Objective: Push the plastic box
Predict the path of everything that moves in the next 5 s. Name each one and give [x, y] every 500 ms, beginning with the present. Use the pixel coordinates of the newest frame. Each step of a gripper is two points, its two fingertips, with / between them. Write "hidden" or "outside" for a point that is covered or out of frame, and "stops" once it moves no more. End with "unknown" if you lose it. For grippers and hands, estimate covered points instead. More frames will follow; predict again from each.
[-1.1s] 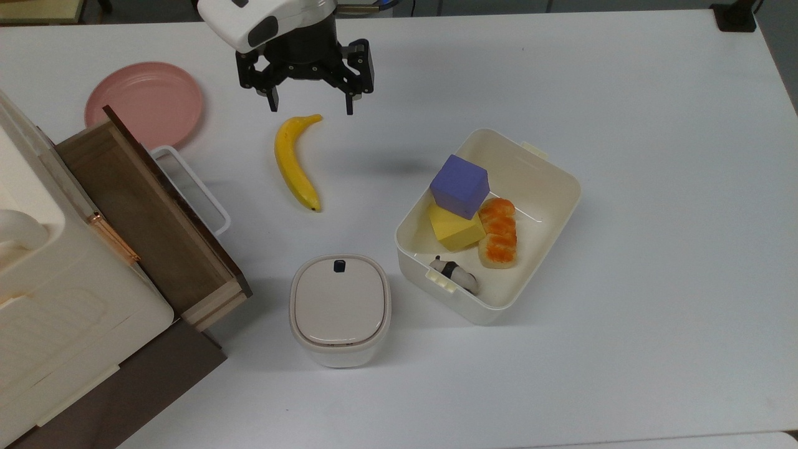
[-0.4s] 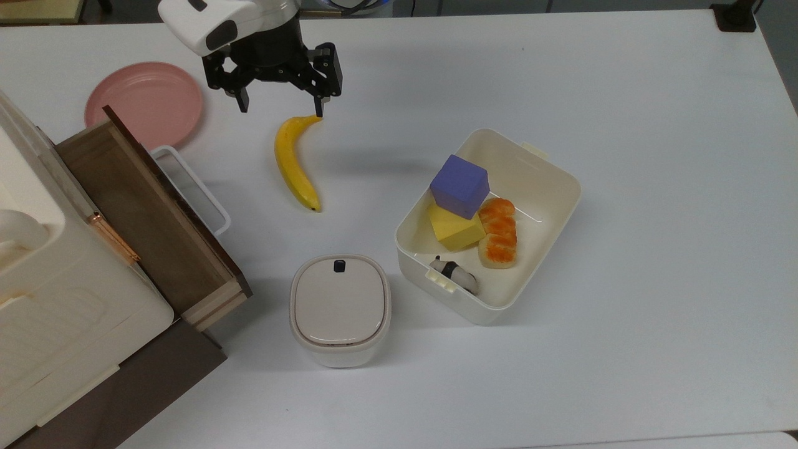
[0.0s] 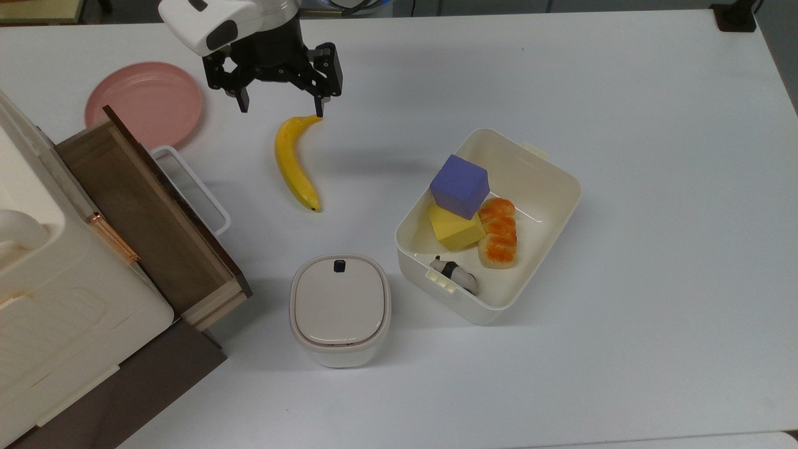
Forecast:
cream plastic box: [487, 226] [487, 226] [487, 226] [487, 226] [487, 226] [487, 226] [491, 228] [505, 235] stops
blue cube: [460, 187] [460, 187] [460, 187] [460, 187] [460, 187] [460, 187] [464, 189] [478, 194] stops
yellow cube: [456, 223] [456, 223] [456, 223] [456, 223] [456, 223] [456, 223] [460, 225] [473, 231] stops
bread roll: [497, 233] [497, 233] [497, 233] [497, 233] [497, 233] [497, 233] [501, 235] [513, 241] stops
small grey and black toy: [454, 276] [454, 276] [454, 276] [454, 276] [454, 276] [454, 276] [457, 278] [470, 285] stops
gripper: [247, 107]/[316, 112] [249, 108]/[318, 112] [255, 109]/[324, 108] [261, 126]/[323, 101] [322, 153]/[365, 112] [375, 198]/[409, 156] [406, 216]/[438, 175] [422, 224]/[454, 184] [426, 224]/[458, 184] [364, 157]/[414, 125] [286, 84]/[356, 80]

